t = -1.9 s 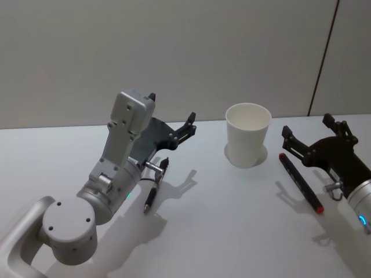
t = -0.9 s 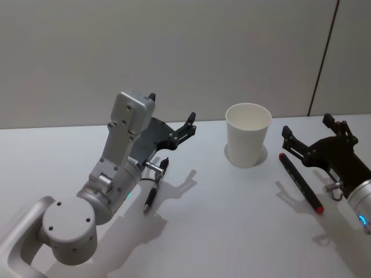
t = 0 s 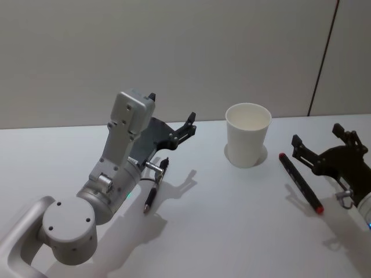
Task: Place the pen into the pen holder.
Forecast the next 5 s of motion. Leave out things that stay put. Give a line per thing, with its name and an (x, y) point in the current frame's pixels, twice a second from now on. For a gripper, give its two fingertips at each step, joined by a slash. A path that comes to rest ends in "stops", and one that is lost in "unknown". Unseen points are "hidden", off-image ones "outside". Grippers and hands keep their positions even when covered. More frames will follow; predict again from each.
robot's right gripper: (294, 137)/(334, 126) (302, 144)/(342, 133) (299, 149)/(338, 137) (294, 163)/(333, 150) (289, 171)/(327, 160) (283, 177)/(320, 167) (278, 178)/(314, 168) (277, 178)/(310, 169) (280, 177)/(305, 170) (283, 176)/(305, 170) (290, 175)/(308, 171)

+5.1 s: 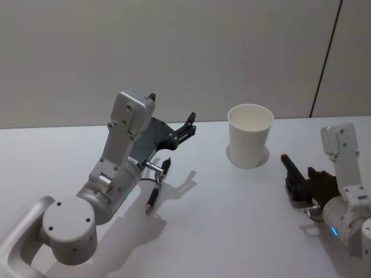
black marker with red ends: (302, 184) (303, 185) (304, 185) (303, 172) (302, 160) (300, 148) (294, 113) (287, 78) (275, 66) (259, 64) (245, 70)
robot's right gripper: (291, 175)/(309, 171) (294, 175)/(308, 172) (297, 175)/(307, 173) (299, 175)/(306, 173) (297, 166)/(304, 165) (294, 141)/(302, 139) (293, 106)/(301, 104) (282, 72)/(290, 70) (270, 67)/(278, 64) (254, 63)/(261, 59) (240, 68)/(247, 65)

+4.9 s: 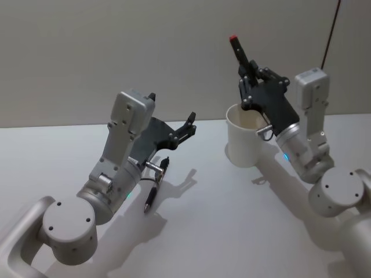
black marker with red ends: (246, 68) (239, 77) (240, 110) (234, 122) stops
robot's right gripper: (242, 67)/(249, 63) (234, 75)/(241, 71) (228, 80)/(243, 72) (220, 85)/(251, 69) (226, 86)/(261, 69) (240, 93)/(276, 78) (248, 98)/(285, 84) (268, 110)/(307, 97) (283, 125)/(322, 112) (285, 129)/(325, 116) (285, 129)/(325, 116)

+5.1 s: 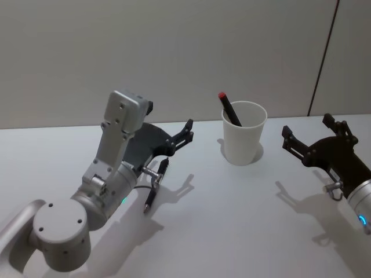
robot's left gripper: (151, 107)/(188, 124) (140, 129)/(178, 145) (134, 153)/(171, 167) (136, 169)/(173, 182) (140, 177)/(177, 190) (139, 183)/(175, 195) (135, 186)/(171, 195) (137, 188)/(173, 198) (137, 191)/(173, 201) (135, 192)/(171, 201) (137, 193)/(165, 200)

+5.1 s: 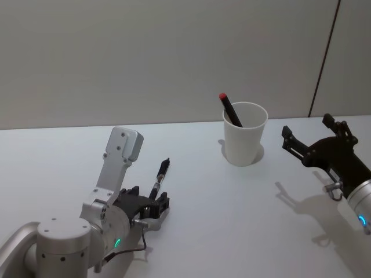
black and clear ballpoint pen: (157, 185) (157, 185) (160, 185) (162, 184) (161, 171) (160, 148) (170, 120) (193, 109) (210, 111) (219, 118) (228, 121)
robot's left gripper: (138, 194)/(164, 200) (141, 194)/(162, 200) (149, 194)/(162, 198) (154, 195)/(159, 196) (153, 188)/(158, 189) (151, 165)/(156, 166) (157, 138)/(162, 140) (178, 131)/(183, 132) (197, 140)/(202, 142) (202, 143)/(207, 145) (208, 144)/(213, 146)

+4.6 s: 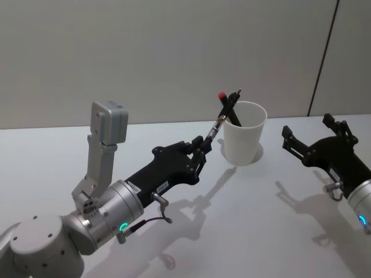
black and clear ballpoint pen: (221, 120) (229, 122) (237, 123) (243, 123) stops
robot's left gripper: (204, 143)/(208, 145) (210, 144)/(215, 147) (218, 146)/(222, 148) (223, 146)/(228, 149) stops
robot's right gripper: (285, 129)/(325, 116) (285, 129)/(325, 116) (285, 129)/(325, 116) (285, 129)/(325, 116) (282, 128)/(321, 116) (284, 128)/(321, 120) (286, 122)/(318, 124) (278, 108)/(304, 119) (264, 106)/(288, 123) (252, 105)/(276, 125) (243, 102)/(267, 121)

